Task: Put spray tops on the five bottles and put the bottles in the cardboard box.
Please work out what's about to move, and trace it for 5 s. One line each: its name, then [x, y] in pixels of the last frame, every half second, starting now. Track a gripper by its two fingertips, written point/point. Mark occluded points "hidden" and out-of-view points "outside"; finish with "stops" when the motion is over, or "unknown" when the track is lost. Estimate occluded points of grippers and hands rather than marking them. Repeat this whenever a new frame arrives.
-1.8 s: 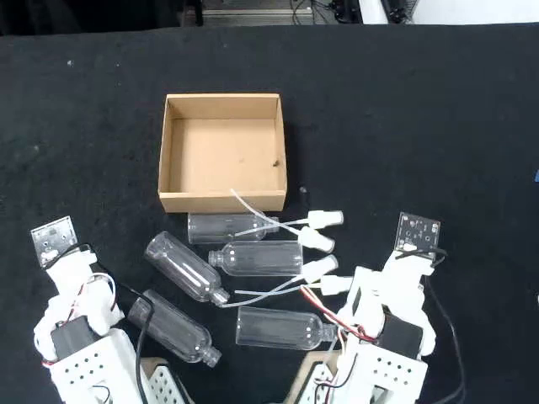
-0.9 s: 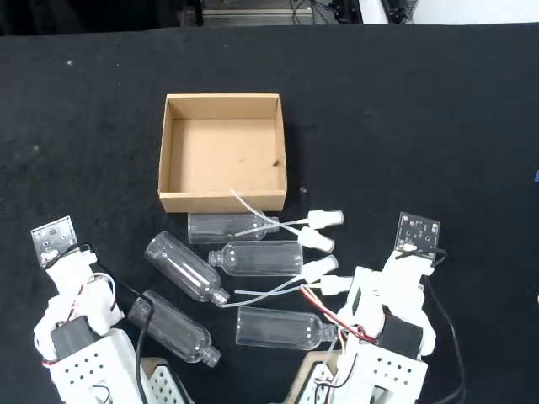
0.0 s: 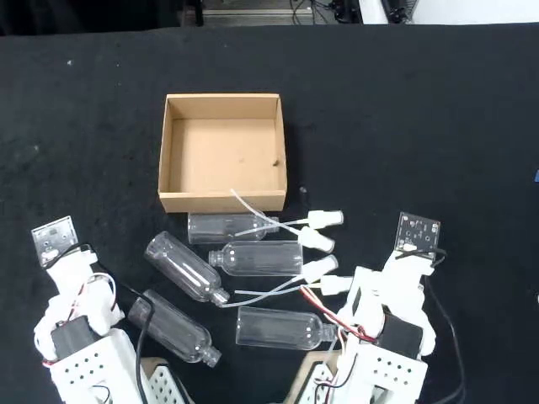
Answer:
clear plastic bottle: [173, 327] [173, 327] [173, 327] [173, 327] [173, 327] [173, 327] [170, 325] [161, 316] [161, 316] [159, 315] [149, 306]
left gripper: [91, 296]/[101, 293] [89, 294]/[99, 291] [74, 284]/[86, 282] [127, 288]/[127, 311] [169, 292]/[162, 339] [173, 299]/[170, 353] [171, 300]/[169, 353] [165, 295]/[156, 343] [165, 296]/[156, 342] [168, 298]/[159, 339] [159, 290]/[155, 328]
right gripper: [386, 284]/[396, 287] [387, 270]/[399, 273] [398, 233]/[413, 236] [377, 232]/[397, 231] [364, 237]/[385, 234] [376, 261]/[388, 261] stops

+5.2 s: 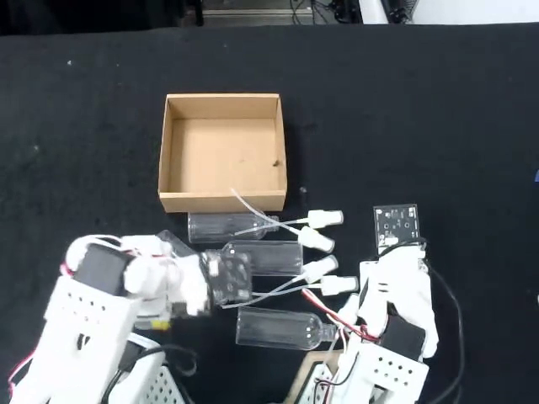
clear plastic bottle: [143, 301] [59, 270] [24, 256] [22, 253] [21, 249] [19, 244] [17, 239] [23, 234] [63, 226] [90, 226] [93, 234]
left gripper: [154, 284]/[152, 323] [62, 248]/[83, 277] [24, 231]/[56, 257] [22, 227]/[56, 254] [20, 223]/[55, 250] [17, 218]/[51, 244] [13, 214]/[47, 238] [17, 210]/[50, 229] [49, 210]/[82, 206] [70, 214]/[103, 197] [73, 221]/[106, 204]
right gripper: [376, 261]/[388, 261] [376, 261]/[388, 261] [376, 261]/[388, 261] [376, 261]/[388, 261] [375, 258]/[390, 257] [370, 242]/[401, 239] [365, 227]/[411, 221] [352, 209]/[410, 200] [312, 181]/[360, 167] [287, 171]/[328, 153] [289, 181]/[327, 162]

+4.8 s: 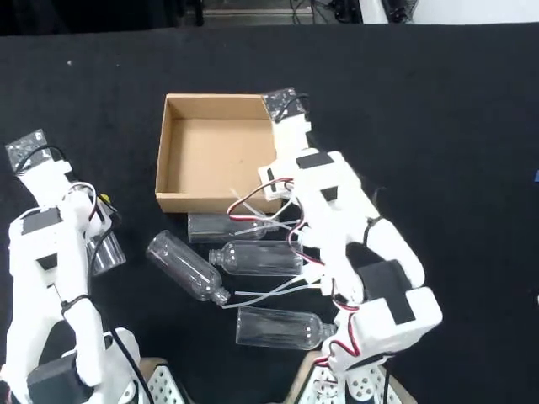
cardboard box: [221, 153] [227, 161] [233, 169] [237, 176] stops
clear plastic bottle: [186, 266] [182, 270] [178, 275] [174, 279] stops
clear plastic bottle: [231, 227] [231, 236] [231, 245] [231, 252] stops
clear plastic bottle: [259, 258] [260, 267] [262, 275] [264, 281] [264, 281] [263, 283] [260, 285] stops
clear plastic bottle: [284, 329] [284, 330] [284, 331] [284, 332] [284, 332] [284, 334] [284, 338] [284, 341] stops
white spray top: [313, 286] [314, 289] [314, 292] [314, 294] [314, 294] [315, 295] [317, 299] [318, 303] stops
white spray top: [303, 222] [304, 227] [304, 232] [305, 236] [305, 236] [302, 235] [297, 238] [294, 242] stops
white spray top: [293, 229] [292, 235] [291, 240] [291, 245] [291, 245] [289, 251] [286, 259] [284, 263] stops
white spray top: [296, 279] [297, 282] [298, 284] [299, 285] [299, 285] [300, 287] [301, 291] [302, 294] stops
right gripper: [286, 181]/[323, 163] [293, 180]/[332, 161] [301, 180]/[341, 158] [310, 194]/[349, 168] [323, 240]/[347, 206] [325, 258]/[338, 222] [327, 261]/[337, 224] [332, 261]/[341, 225] [342, 272]/[352, 236] [352, 282]/[362, 247] [356, 296]/[364, 265]

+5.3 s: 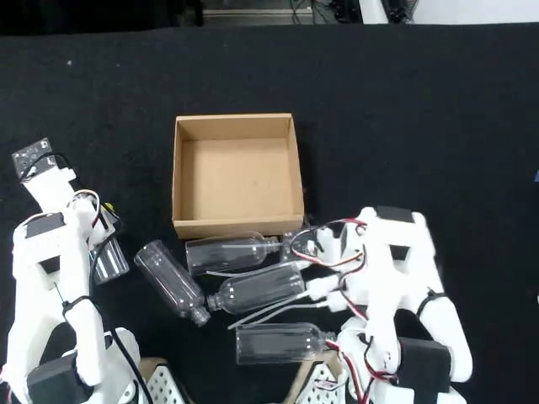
white spray top: [319, 306] [353, 276] [376, 266] [377, 265] [381, 265] [426, 245] [442, 244] [431, 245] [414, 236] [406, 232] [407, 235]
right gripper: [344, 311]/[347, 289] [378, 285]/[389, 266] [421, 284]/[438, 260] [392, 279]/[410, 254] [396, 285]/[408, 266] [431, 272]/[448, 263] [446, 265]/[470, 260] [454, 255]/[489, 247] [432, 244]/[469, 236] [417, 260]/[436, 232] [397, 286]/[398, 250]

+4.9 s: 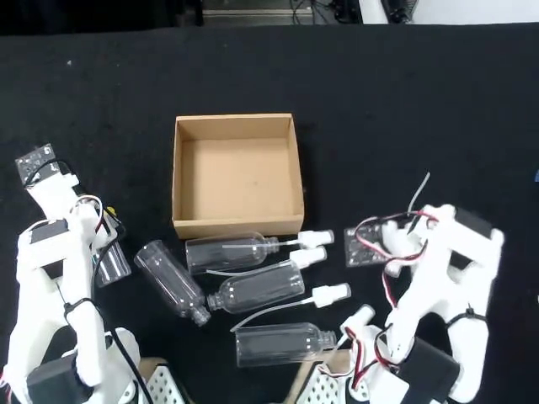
clear plastic bottle: [99, 244] [99, 244] [99, 244] [99, 244] [99, 244] [97, 239] [116, 202] [117, 170] [155, 174] [179, 188] [174, 178]
white spray top: [406, 232] [413, 251] [434, 259] [439, 269] [442, 272] [440, 277] hidden [366, 156] [307, 101] [264, 69] [199, 52]
left gripper: [78, 231]/[112, 214] [78, 231]/[112, 214] [78, 231]/[112, 214] [78, 231]/[112, 214] [78, 231]/[112, 214] [77, 227]/[111, 210] [95, 187]/[133, 174] [93, 152]/[133, 139] [135, 156]/[179, 151] [162, 165]/[206, 167] [155, 155]/[202, 155]
right gripper: [398, 287]/[399, 249] [388, 279]/[392, 258] [408, 258]/[435, 245] [412, 269]/[435, 249] [415, 269]/[431, 252] [413, 263]/[428, 247] [399, 205]/[418, 194] [360, 146]/[386, 138] [287, 85]/[324, 77] [241, 57]/[282, 42] [174, 40]/[218, 23]

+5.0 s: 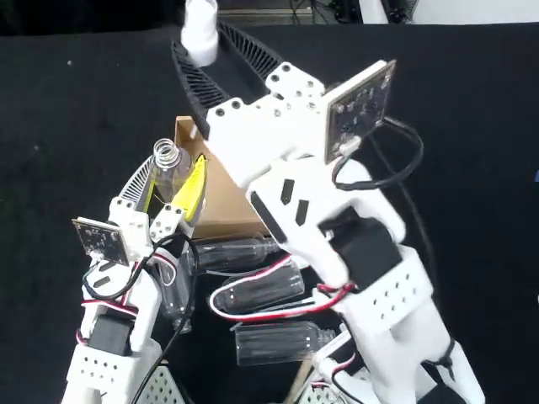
clear plastic bottle: [174, 178] [174, 178] [174, 178] [175, 180] [174, 178] [174, 179] [174, 180] hidden [172, 177] [160, 161] [159, 129]
white spray top: [199, 52] [177, 63] [161, 73] [166, 108] [170, 56] [163, 74] [158, 90] [166, 154] [161, 153] [137, 150] [136, 105]
left gripper: [155, 155]/[202, 155] [155, 155]/[202, 155] [155, 155]/[202, 155] [156, 156]/[203, 156] [155, 155]/[202, 155] [155, 155]/[203, 155] [156, 155]/[203, 155] [156, 155]/[203, 155] [151, 153]/[199, 152] [129, 143]/[181, 139] [125, 106]/[181, 99]
right gripper: [174, 40]/[218, 23] [151, 50]/[194, 31] [136, 62]/[176, 42] [144, 100]/[177, 81] [141, 40]/[188, 20] [137, 62]/[177, 43] [136, 84]/[170, 64] [131, 140]/[171, 109] [213, 111]/[256, 90] [308, 150]/[346, 142] [346, 164]/[382, 165]

